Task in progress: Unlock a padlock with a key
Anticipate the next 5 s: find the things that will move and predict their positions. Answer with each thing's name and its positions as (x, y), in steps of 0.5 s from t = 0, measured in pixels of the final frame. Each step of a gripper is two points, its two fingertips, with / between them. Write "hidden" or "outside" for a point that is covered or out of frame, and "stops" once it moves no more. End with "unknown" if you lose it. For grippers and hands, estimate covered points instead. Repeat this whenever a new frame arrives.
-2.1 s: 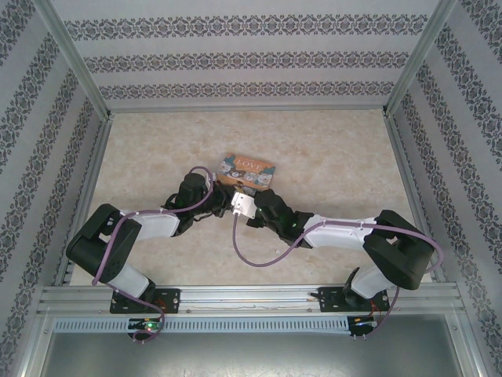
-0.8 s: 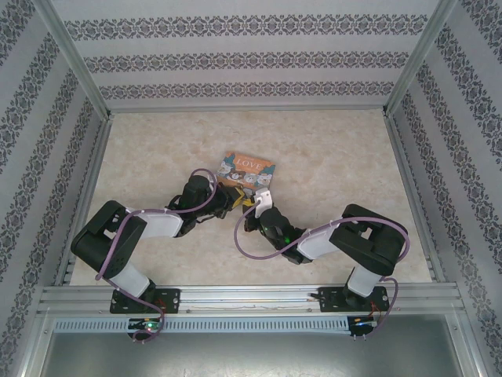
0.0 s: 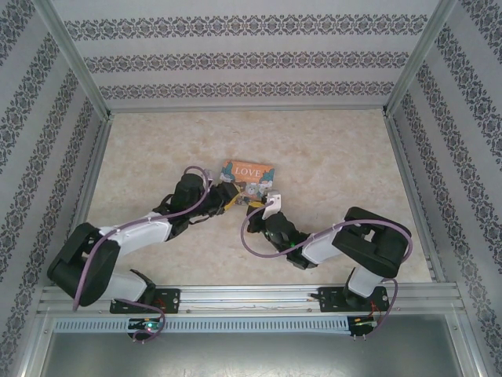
small blue padlock: (248, 200) (255, 205) (257, 207) (254, 208) (249, 214) (249, 213) (249, 212) (250, 210) stops
small silver key: (253, 204) (260, 209) (262, 211) (258, 213) (245, 221) (245, 220) (245, 220) (245, 216) (245, 211) stops
robot's left gripper: (236, 197)/(241, 190) (212, 192)/(221, 187) (200, 194)/(211, 190) (198, 195)/(211, 190) (192, 193)/(208, 187) (207, 189)/(222, 183) (220, 191)/(231, 186) (228, 195)/(236, 191) (224, 193)/(233, 189) (231, 180)/(237, 177) (243, 180)/(248, 178)
robot's right gripper: (249, 202)/(249, 202) (261, 209)/(261, 209) (263, 210)/(263, 210) (262, 209)/(264, 214) (275, 194)/(284, 205) (259, 202)/(273, 213) (246, 194)/(260, 202) (249, 187)/(265, 191) (256, 192)/(273, 192) (256, 204)/(270, 204) (249, 200)/(260, 200)

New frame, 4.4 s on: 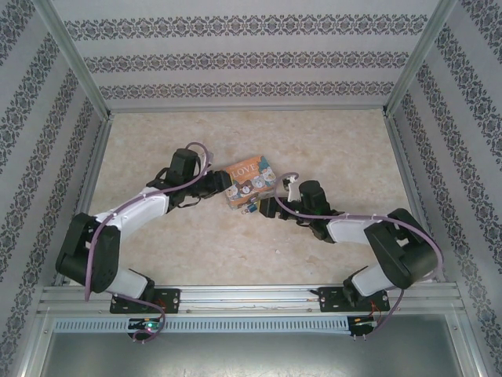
small blue padlock: (252, 207) (251, 207) (251, 207) (251, 207) (251, 207) (252, 207) (253, 207) (256, 202) (259, 199) (262, 199) (265, 199)
small silver key: (245, 211) (245, 211) (245, 211) (245, 211) (245, 212) (246, 212) (248, 211) (252, 206) (255, 203) (257, 203) (261, 203)
robot's left gripper: (228, 185)/(234, 182) (242, 179)/(247, 176) (243, 183)/(248, 181) (244, 183)/(248, 181) (244, 183)/(248, 181) (244, 183)/(248, 181) (243, 184)/(248, 182) (243, 184)/(247, 182) (243, 184)/(248, 182) (242, 185)/(248, 182) (225, 174)/(234, 172)
robot's right gripper: (258, 201)/(272, 201) (250, 199)/(262, 199) (247, 200)/(256, 200) (246, 199)/(253, 199) (249, 200)/(253, 200) (253, 201)/(253, 201) (256, 200)/(256, 200) (261, 194)/(261, 194) (264, 192)/(264, 192) (266, 190)/(266, 190) (269, 189)/(269, 189)

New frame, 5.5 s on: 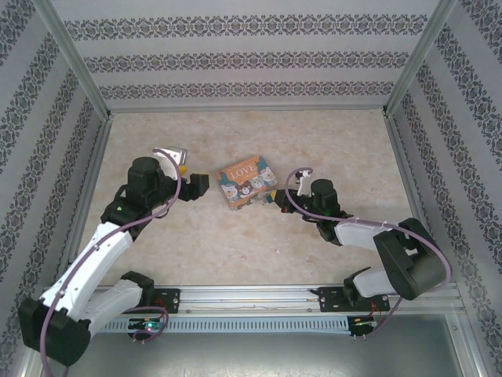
small blue padlock: (268, 199) (273, 200) (279, 204) (283, 214) (277, 224) (267, 234) (260, 240) (255, 241) stops
small silver key: (264, 203) (269, 205) (275, 210) (279, 220) (273, 231) (265, 242) (257, 248) (252, 249) stops
robot's left gripper: (188, 168)/(208, 175) (174, 183)/(199, 199) (177, 181)/(202, 197) (187, 187)/(209, 205) stops
robot's right gripper: (273, 190)/(273, 190) (276, 193)/(276, 193) (282, 197)/(282, 197) (284, 203)/(284, 203) (280, 226)/(280, 226) (265, 233)/(265, 233) (255, 233)/(255, 233) (251, 233)/(251, 233) (249, 235)/(249, 235) (248, 236)/(250, 236) (248, 238)/(253, 237)

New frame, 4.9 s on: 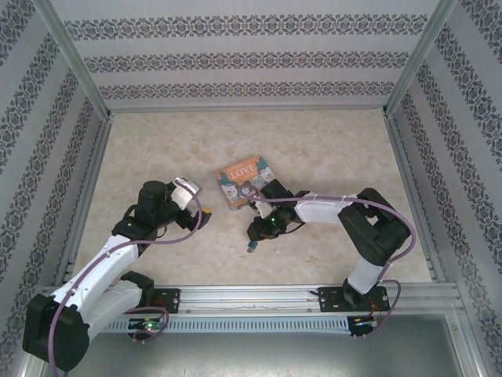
robot's left gripper: (189, 189)/(209, 208) (189, 188)/(209, 208) (188, 188)/(209, 208) (187, 187)/(208, 207) (187, 187)/(208, 207) (186, 187)/(208, 207) (186, 188)/(207, 207) (186, 189)/(207, 208) (186, 190)/(207, 209) (186, 191)/(207, 210) (171, 186)/(198, 198)
robot's right gripper: (248, 238)/(253, 237) (249, 237)/(259, 235) (252, 232)/(273, 227) (264, 215)/(287, 209) (288, 192)/(314, 187) (323, 174)/(350, 177) (327, 175)/(356, 177) (324, 176)/(352, 176) (319, 174)/(346, 172) (324, 166)/(350, 166) (324, 167)/(350, 166)

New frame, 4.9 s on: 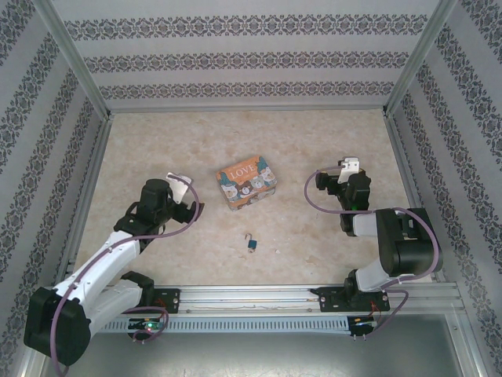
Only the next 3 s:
robot's left gripper: (175, 187)/(200, 201) (166, 185)/(193, 194) (169, 178)/(196, 185) (163, 174)/(190, 180) (156, 180)/(183, 183) (151, 166)/(178, 168) (152, 170)/(178, 171)

